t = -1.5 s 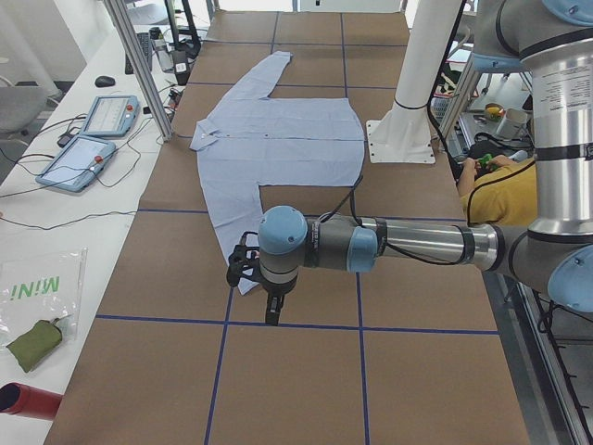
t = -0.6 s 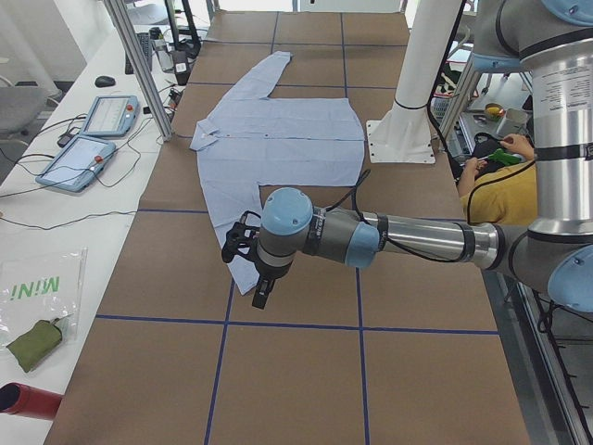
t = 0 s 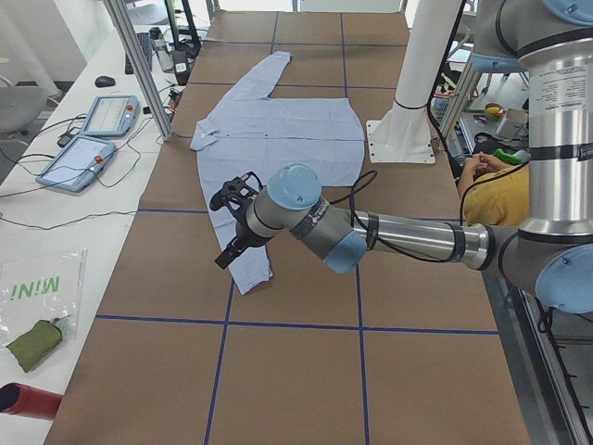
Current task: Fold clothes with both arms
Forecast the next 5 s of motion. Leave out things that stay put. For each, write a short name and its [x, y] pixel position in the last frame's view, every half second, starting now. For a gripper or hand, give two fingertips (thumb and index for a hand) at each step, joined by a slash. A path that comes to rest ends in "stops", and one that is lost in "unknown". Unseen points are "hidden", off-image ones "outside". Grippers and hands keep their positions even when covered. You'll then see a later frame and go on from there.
robot's right gripper: [302, 1]/outside [292, 5]/outside [282, 26]/[284, 19] [282, 44]/[285, 39] [284, 50]/[287, 46] [287, 54]/[289, 50] [286, 56]/[288, 53] [287, 55]/[287, 55] [276, 48]/[276, 48] [246, 47]/[246, 47] [237, 77]/[237, 77]

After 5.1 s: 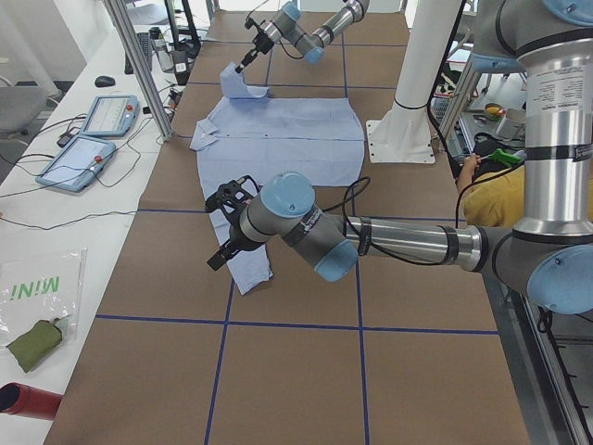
robot's left gripper: [215, 265]/[240, 242] [215, 273]/[240, 249] [215, 279]/[240, 255] [216, 280]/[241, 257] [216, 282]/[241, 258] [215, 279]/[240, 255] [224, 262]/[247, 240] [233, 266]/[247, 242] [246, 279]/[252, 252] [257, 283]/[259, 263] [259, 280]/[260, 265]
robot's right gripper: [238, 85]/[238, 85] [238, 110]/[238, 110] [241, 130]/[241, 130] [244, 139]/[244, 139] [246, 144]/[247, 136] [238, 130]/[242, 112] [231, 95]/[236, 79] [246, 52]/[247, 40] [257, 22]/[257, 15] [265, 11]/[266, 4] [266, 10]/[267, 3]

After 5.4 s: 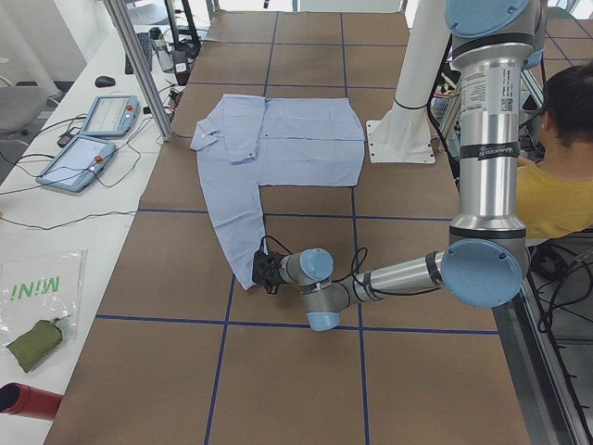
light blue shirt: [270, 159] [270, 157] [271, 154] [273, 148] [276, 142] stops
hand on the left: outside outside outside outside [466, 127]/[457, 123] [479, 130]/[470, 126] [489, 138]/[481, 134] [484, 151]/[478, 146] [480, 161]/[476, 156] stops
hand on the right: outside outside outside outside [486, 135]/[481, 123] [489, 140]/[484, 130] [491, 147]/[485, 139] [489, 155]/[483, 147] [487, 161]/[480, 154] [484, 165]/[478, 158] [484, 166]/[479, 159]
robot's left gripper: [261, 275]/[261, 274] [261, 258]/[261, 258] [247, 214]/[247, 214] [244, 145]/[244, 145] [252, 95]/[252, 95] [255, 84]/[256, 84] [271, 96]/[271, 96] [278, 101]/[281, 93] [277, 115]/[287, 98] [287, 132]/[298, 114] [307, 156]/[315, 137]
robot's right gripper: [266, 10]/[267, 2] [266, 9]/[267, 2] [266, 9]/[267, 2] [266, 9]/[268, 2] [267, 10]/[268, 2] [266, 9]/[268, 2] [267, 10]/[268, 2] [267, 10]/[268, 3] [270, 21]/[272, 14] [292, 47]/[295, 39] [318, 67]/[321, 59]

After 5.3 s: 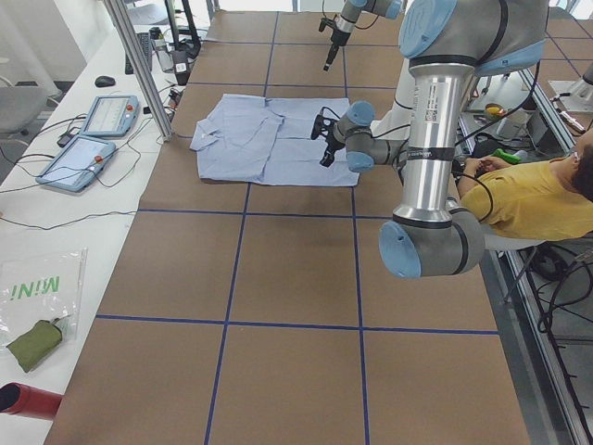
robot's left gripper: [323, 164]/[328, 144] [341, 180]/[342, 161] [348, 184]/[347, 167] [350, 184]/[350, 170] [352, 185]/[352, 173] [352, 187]/[352, 176] [352, 185]/[351, 179] [352, 180]/[352, 180] [352, 177]/[352, 177] stops
robot's right gripper: [326, 71]/[328, 63] [328, 72]/[331, 65] [329, 73]/[332, 66] [330, 74]/[332, 66] [330, 74]/[332, 66] [330, 75]/[332, 67] [330, 75]/[332, 67] [330, 75]/[332, 67] [332, 79]/[335, 72] [336, 87]/[338, 82] [339, 92]/[340, 88]

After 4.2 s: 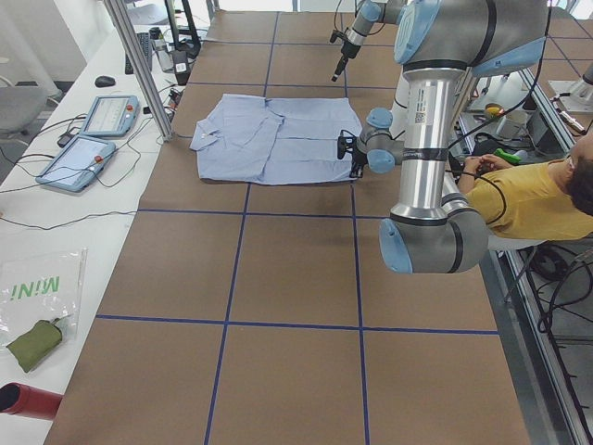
light blue shirt: [277, 140] [277, 140] [277, 139] [277, 139] [277, 139] [277, 139] [277, 137] [278, 133] [286, 128] [283, 129] [275, 133]
robot's left gripper: [351, 177]/[351, 177] [351, 174]/[351, 174] [350, 173]/[350, 173] [350, 171]/[350, 171] [350, 172]/[350, 171] [349, 172]/[349, 171] [349, 171]/[349, 171] [352, 150]/[352, 150] [366, 118]/[366, 117] [339, 122]/[339, 122] [295, 117]/[295, 116]
robot's right gripper: [333, 81]/[336, 75] [338, 89]/[339, 85] [340, 94]/[341, 90] [343, 101]/[344, 97] [343, 101]/[344, 97] [345, 102]/[345, 99] [345, 101]/[345, 101] [347, 86]/[347, 85] [354, 55]/[354, 55] [338, 54]/[338, 54] [306, 49]/[306, 49]

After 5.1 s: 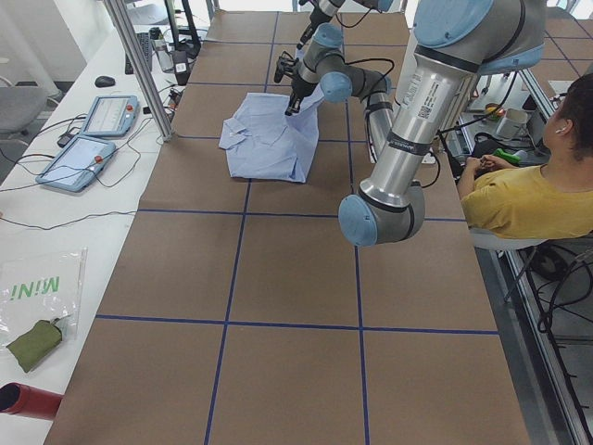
hand on the right: [486, 164]/[480, 159] [486, 164]/[480, 158] [485, 164]/[479, 158] [485, 164]/[479, 158] [485, 164]/[479, 158] [485, 164]/[479, 158] [485, 163]/[479, 157] [500, 162]/[493, 156] [523, 160]/[516, 154] [545, 158]/[539, 152] [550, 158]/[543, 153]
robot's left gripper: [286, 115]/[286, 115] [250, 130]/[250, 130] [238, 145]/[238, 145] [230, 166]/[230, 165] [229, 167]/[229, 167] [229, 166]/[230, 166] [230, 168]/[230, 168] [229, 168]/[232, 165] [234, 163]/[246, 149] [265, 169]/[275, 152] [285, 180]/[292, 163]
robot's right gripper: [297, 49]/[297, 49] [268, 54]/[268, 54] [255, 68]/[255, 68] [250, 85]/[250, 85] [248, 85]/[248, 84] [247, 85]/[247, 85] [247, 85]/[247, 85] [244, 85]/[246, 81] [246, 77]/[252, 67] [249, 73]/[255, 64] [250, 73]/[255, 64]

